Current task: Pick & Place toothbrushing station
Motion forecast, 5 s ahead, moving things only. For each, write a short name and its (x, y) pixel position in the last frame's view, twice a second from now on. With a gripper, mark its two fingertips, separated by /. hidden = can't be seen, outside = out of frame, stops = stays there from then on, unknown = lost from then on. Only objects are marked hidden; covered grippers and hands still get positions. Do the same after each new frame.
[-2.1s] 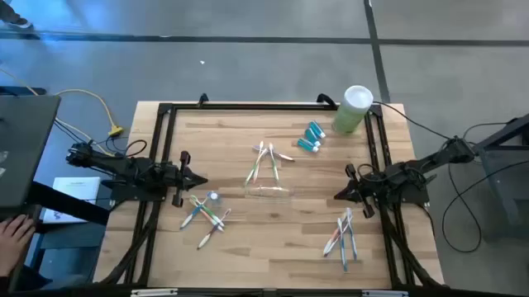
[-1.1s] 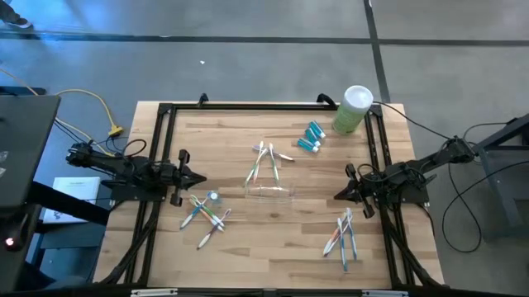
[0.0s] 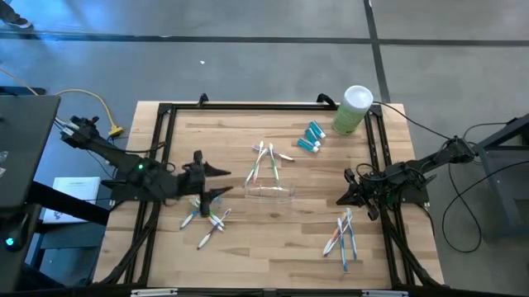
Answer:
robot's left gripper: (232, 175)/(234, 188) (211, 181)/(213, 193) (215, 183)/(216, 195) (215, 189)/(215, 200) (214, 189)/(215, 200) (214, 189)/(216, 200) (215, 188)/(217, 199) (216, 188)/(218, 199) (215, 191)/(217, 201) stops
robot's right gripper: (336, 204)/(336, 204) (336, 203)/(336, 203) (336, 203)/(336, 203) (332, 194)/(332, 194) stops

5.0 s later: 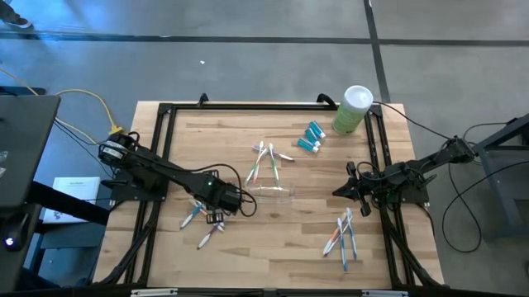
robot's left gripper: (216, 194)/(216, 198) (235, 188)/(237, 193) (263, 177)/(264, 182) (271, 177)/(272, 182) (266, 180)/(267, 185) (258, 183)/(260, 188) stops

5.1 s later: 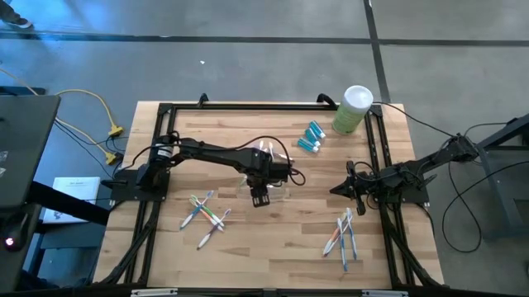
robot's left gripper: (257, 183)/(258, 189) (256, 182)/(257, 188) (254, 179)/(255, 185) (229, 188)/(231, 195) (215, 203)/(217, 211) (206, 190)/(208, 197) (207, 194)/(208, 200) (205, 195)/(208, 201) (206, 191)/(210, 196) (206, 194)/(210, 200) (207, 195)/(211, 200)

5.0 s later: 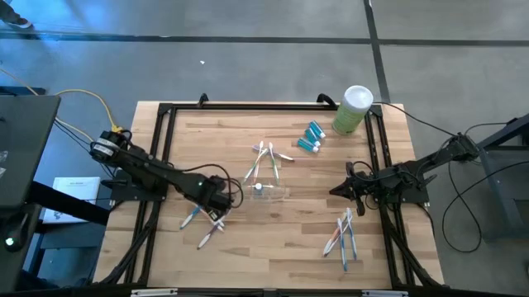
blue and white toothbrush: (197, 210) (197, 210) (197, 210) (196, 208) (199, 205) (209, 202) hidden (250, 176) stops
robot's left gripper: (207, 195)/(211, 200) (204, 194)/(209, 198) (202, 195)/(207, 200) (205, 197)/(205, 197) (207, 194)/(207, 194) (237, 185)/(237, 185) (260, 170)/(260, 170) (260, 167)/(260, 167) (258, 172)/(258, 172) (253, 174)/(253, 174) (250, 175)/(250, 176)

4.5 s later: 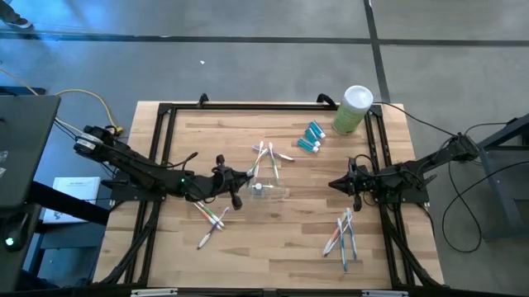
robot's left gripper: (253, 174)/(253, 174) (250, 175)/(250, 176) (251, 177)/(252, 179) (250, 173)/(253, 181) (244, 193)/(246, 203) (239, 206)/(241, 217) (240, 203)/(242, 213) (242, 194)/(244, 204) (243, 191)/(245, 200) (242, 191)/(245, 201) (243, 195)/(245, 205)
robot's right gripper: (328, 185)/(328, 185) (328, 183)/(328, 183) (328, 183)/(328, 183) (328, 178)/(328, 178) (330, 179)/(330, 179) (325, 188)/(324, 178) (312, 163)/(317, 152) (310, 151)/(316, 144) (307, 149)/(314, 142) (309, 152)/(316, 145) (311, 151)/(318, 145)

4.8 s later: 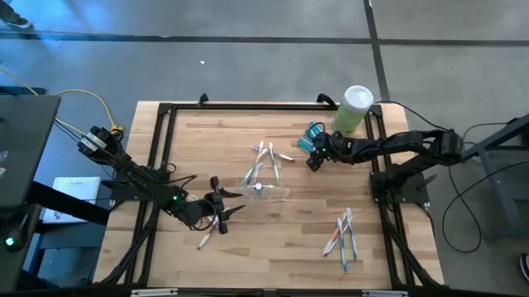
small teal toothpaste tube: (312, 138) (312, 138) (312, 138) (312, 138) (312, 138) (309, 138) (306, 141) (303, 153) (301, 165) (287, 186) (273, 207)
robot's left gripper: (243, 195)/(245, 205) (243, 195)/(245, 205) (243, 196)/(245, 205) (243, 196)/(245, 205) (243, 196)/(245, 205) (243, 195)/(245, 205) (243, 195)/(245, 205) (243, 199)/(245, 208) (247, 199)/(248, 208) (250, 215)/(248, 224) (250, 213)/(249, 223)
robot's right gripper: (310, 152)/(317, 145) (311, 152)/(318, 146) (311, 152)/(318, 146) (313, 149)/(320, 143) (313, 146)/(320, 140) (309, 148)/(317, 142) (312, 146)/(315, 144) (316, 144)/(319, 141) (304, 170)/(306, 166) (287, 203)/(288, 199) (276, 212)/(276, 208)

